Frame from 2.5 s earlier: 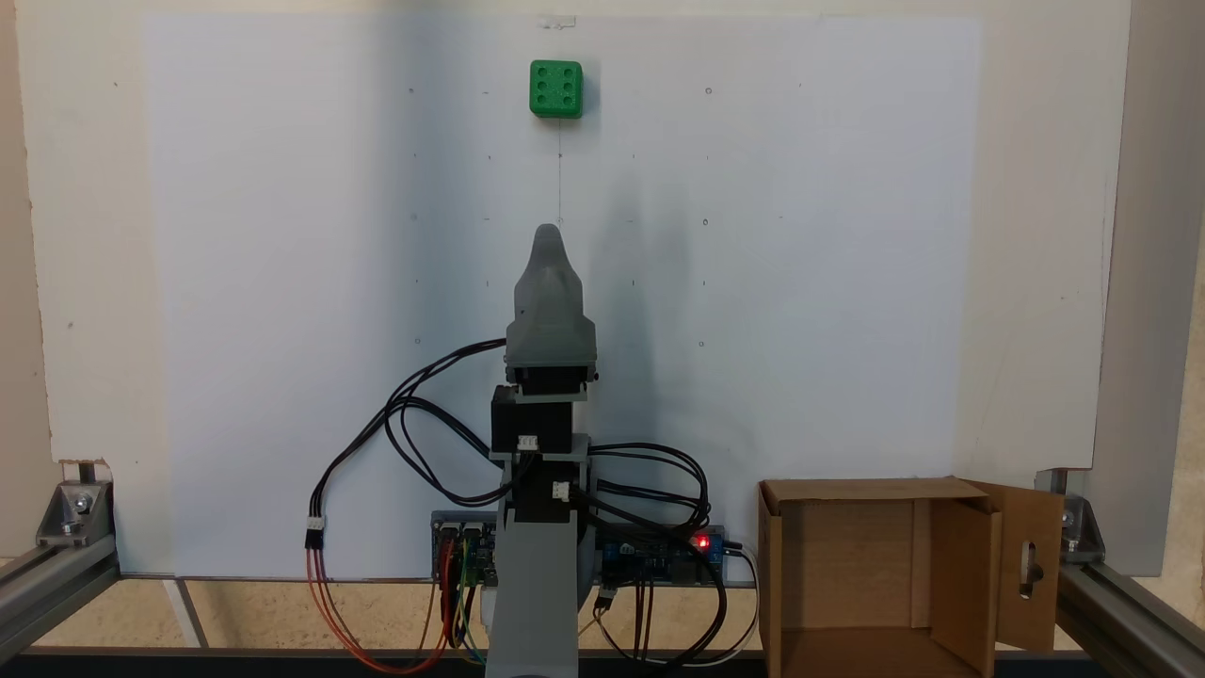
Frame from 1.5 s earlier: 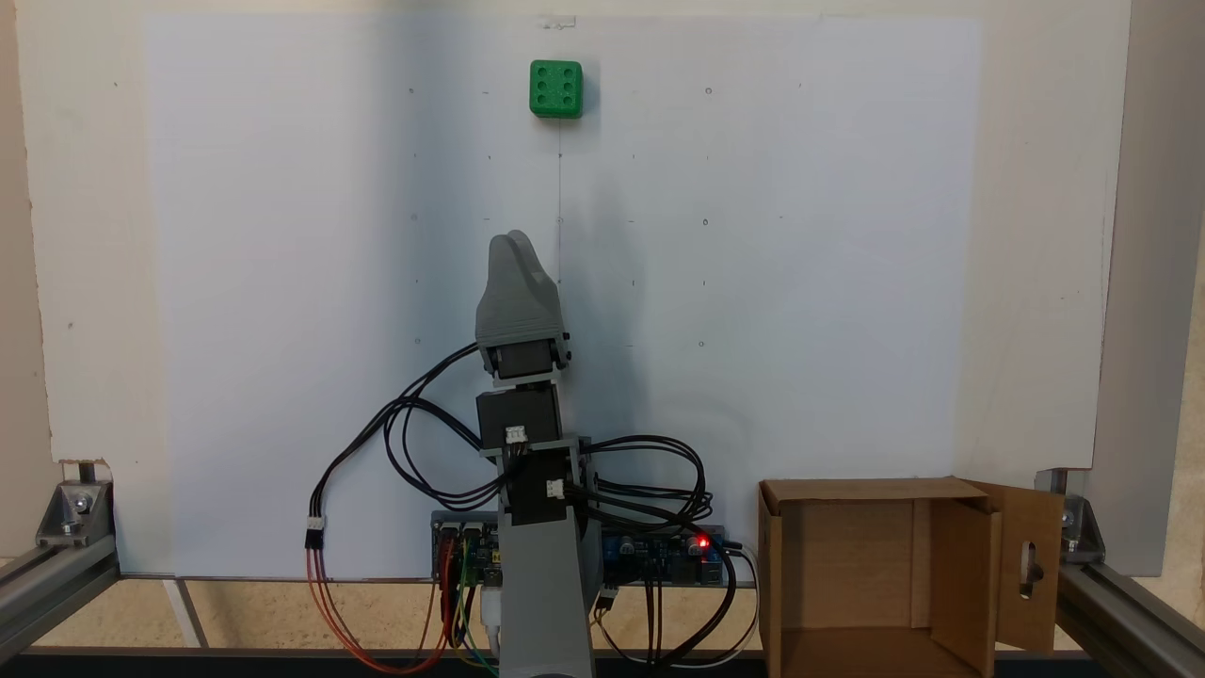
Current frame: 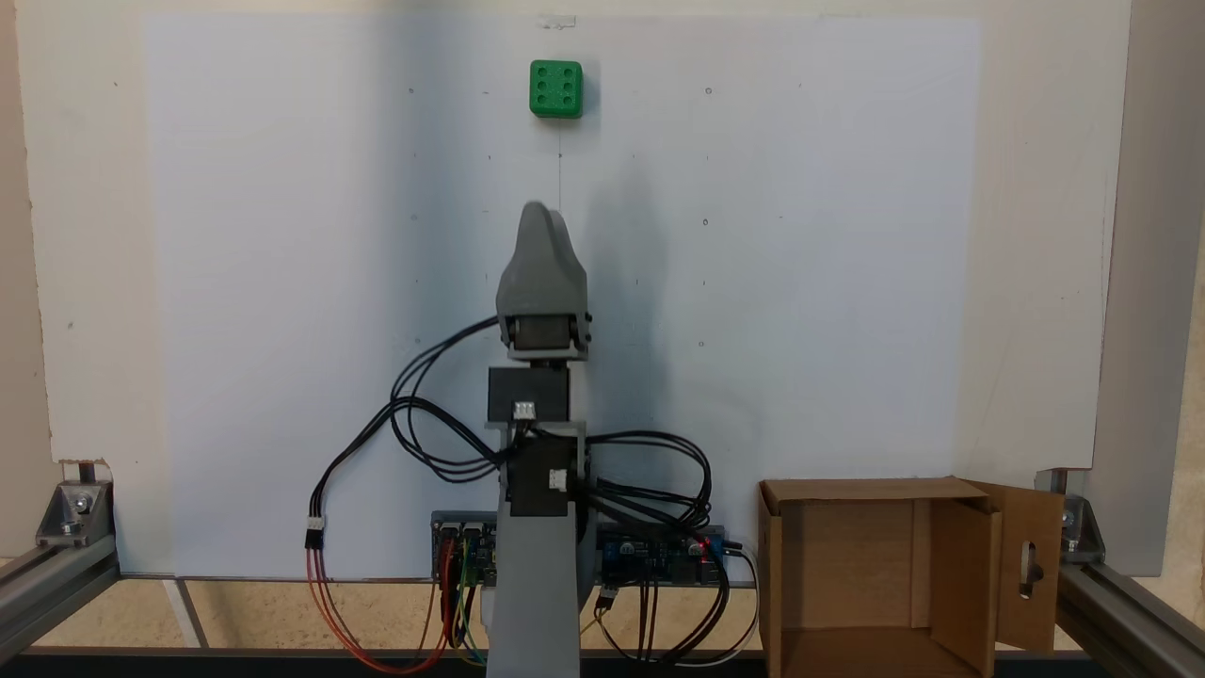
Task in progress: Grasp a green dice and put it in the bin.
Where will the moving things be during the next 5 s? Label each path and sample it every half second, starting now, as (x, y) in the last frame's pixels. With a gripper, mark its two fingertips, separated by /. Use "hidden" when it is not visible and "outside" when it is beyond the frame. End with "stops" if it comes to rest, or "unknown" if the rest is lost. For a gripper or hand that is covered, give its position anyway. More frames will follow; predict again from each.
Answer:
gripper: (516, 226)/(536, 212) (514, 146)/(534, 181) (513, 83)/(525, 163) outside/(531, 85) outside/(546, 51) outside/(549, 49) outside/(556, 45) outside/(560, 40) stops

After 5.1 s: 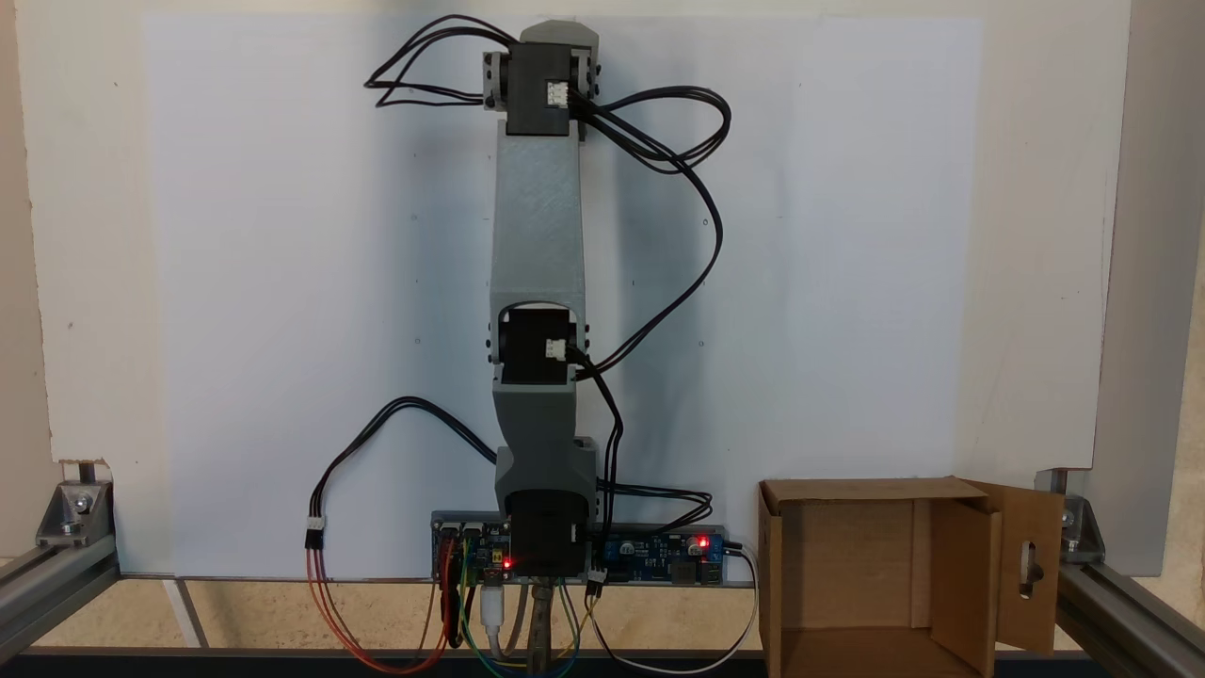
green dice: hidden hidden hidden hidden (764, 307) (845, 475) (876, 551) (891, 557) stops
gripper: outside/(566, 37) outside/(571, 37) outside/(561, 34) outside/(554, 31) (794, 163)/(771, 199) (998, 541)/(954, 546) (990, 576)/(951, 578) (1044, 598)/(963, 596) (999, 240)/(911, 266) (601, 41)/(591, 100) (550, 155)/(552, 167)

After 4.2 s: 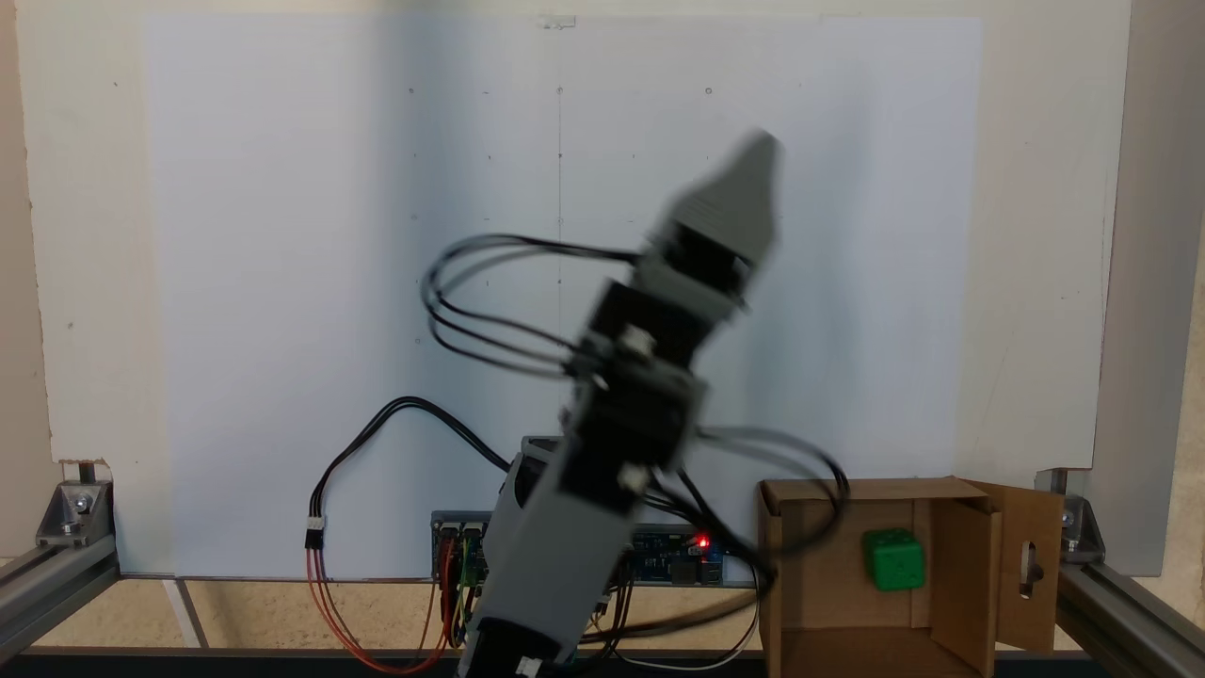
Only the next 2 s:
gripper: (787, 63)/(739, 124) (590, 89)/(584, 131) (545, 177)/(548, 172) (544, 261)/(547, 225) (543, 324)/(546, 274)

